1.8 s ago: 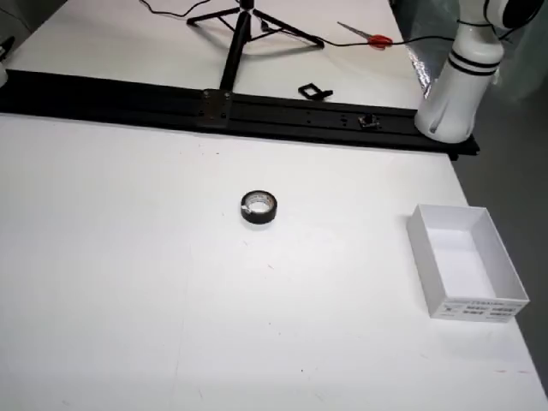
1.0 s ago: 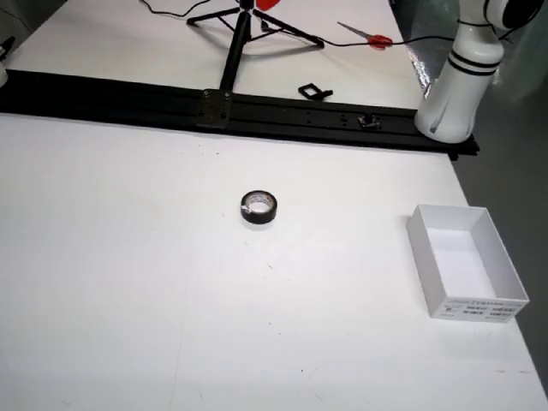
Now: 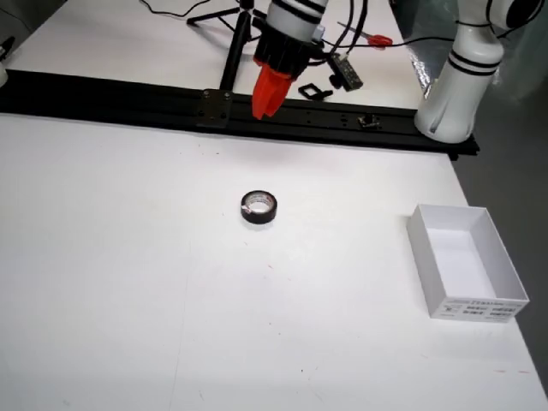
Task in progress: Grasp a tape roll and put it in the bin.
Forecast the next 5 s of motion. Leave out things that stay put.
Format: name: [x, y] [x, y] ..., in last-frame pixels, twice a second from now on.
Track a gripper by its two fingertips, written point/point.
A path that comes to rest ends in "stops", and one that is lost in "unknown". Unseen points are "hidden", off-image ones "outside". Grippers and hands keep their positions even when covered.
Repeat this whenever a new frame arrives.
black tape roll: [259, 207] [259, 207] [259, 207] [259, 207] [257, 211] [258, 215] [281, 212] [339, 205] [414, 211] [490, 217] [492, 231]
gripper: [257, 103]/[276, 102] [257, 152]/[271, 145] [248, 193]/[262, 181] [248, 211]/[262, 198] [255, 212]/[256, 211] [258, 214]/[258, 214] [275, 211]/[275, 211] [344, 206]/[344, 205] [437, 212]/[436, 211] [512, 216]/[512, 215] [521, 229]/[520, 229]

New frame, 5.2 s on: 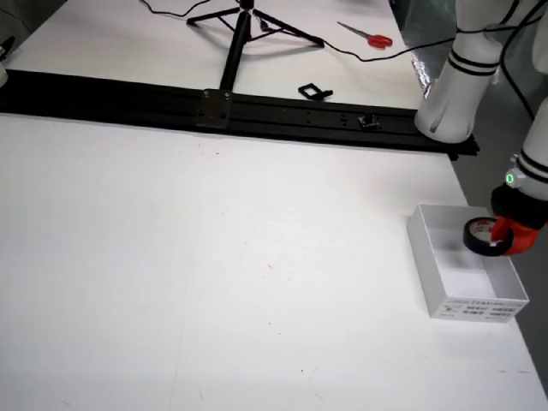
black tape roll: [488, 236] [463, 267] stops
gripper: [510, 236]/[510, 236] [507, 260]/[468, 230] [474, 240]/[474, 240] [436, 211]/[436, 211] [348, 168]/[348, 168] [280, 102]/[280, 102] [253, 32]/[253, 32] outside outside outside outside

